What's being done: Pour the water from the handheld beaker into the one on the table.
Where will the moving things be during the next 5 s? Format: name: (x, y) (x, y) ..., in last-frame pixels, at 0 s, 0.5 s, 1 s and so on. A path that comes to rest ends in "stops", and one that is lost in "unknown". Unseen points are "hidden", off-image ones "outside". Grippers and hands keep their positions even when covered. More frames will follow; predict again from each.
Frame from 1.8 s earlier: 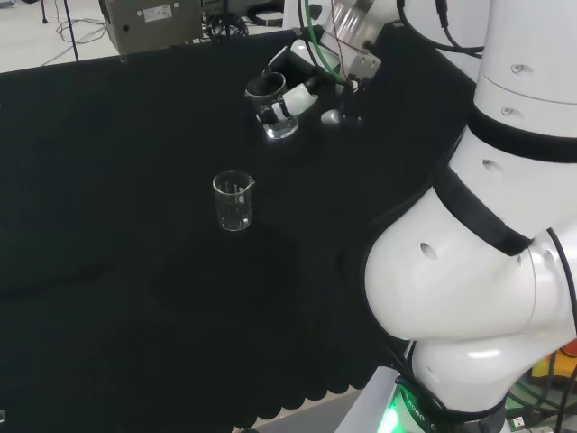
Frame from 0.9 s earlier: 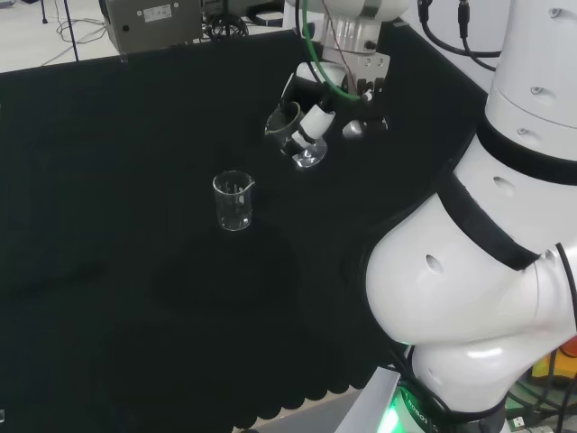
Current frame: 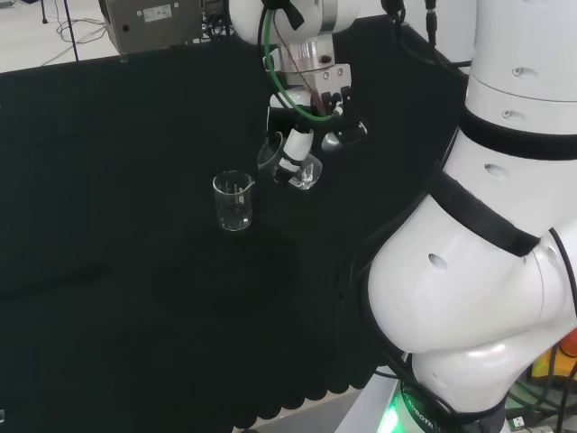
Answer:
clear glass beaker: (288, 162) (282, 162) (276, 162) (272, 164) (269, 166) (268, 165) (267, 165) (264, 164) (254, 164) (256, 164) (270, 161)
robot's hand: (274, 168) (271, 167) (258, 169) (256, 172) (255, 174) (256, 175) (254, 175) (251, 174) (244, 174) (243, 176) (260, 168)

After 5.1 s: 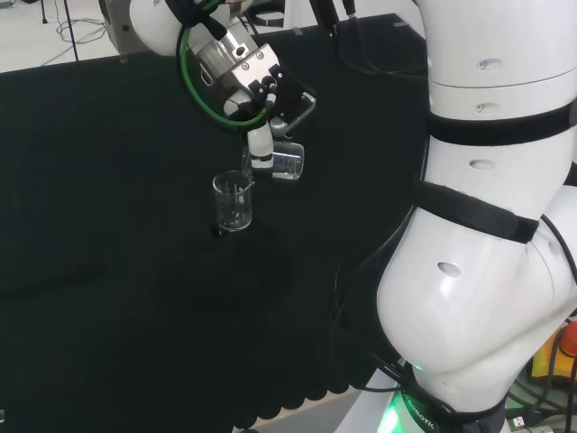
clear glass beaker: (272, 160) (263, 161) (261, 165) (259, 165) (247, 166) (257, 165) (246, 163) (247, 163) (248, 163) (252, 163) (258, 162)
robot's hand: (260, 169) (251, 170) (249, 175) (250, 176) (237, 176) (248, 176) (237, 173) (254, 172) (240, 172) (246, 173) (251, 172)

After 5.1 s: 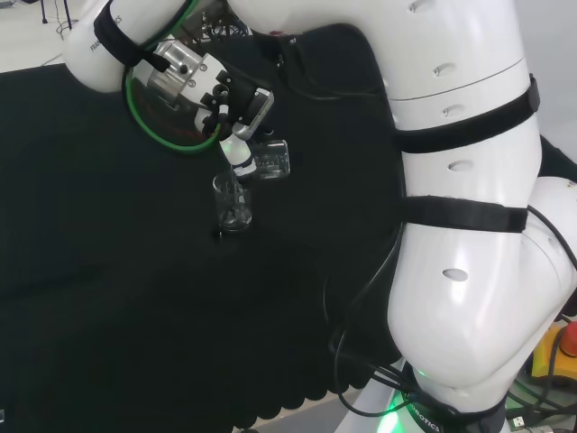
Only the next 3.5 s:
clear glass beaker: (259, 161) (255, 161) (256, 160) (257, 159) (252, 159) (248, 159) (252, 157) (264, 150)
robot's hand: (251, 171) (247, 171) (250, 170) (252, 168) (241, 167) (238, 168) (246, 167) (255, 158)

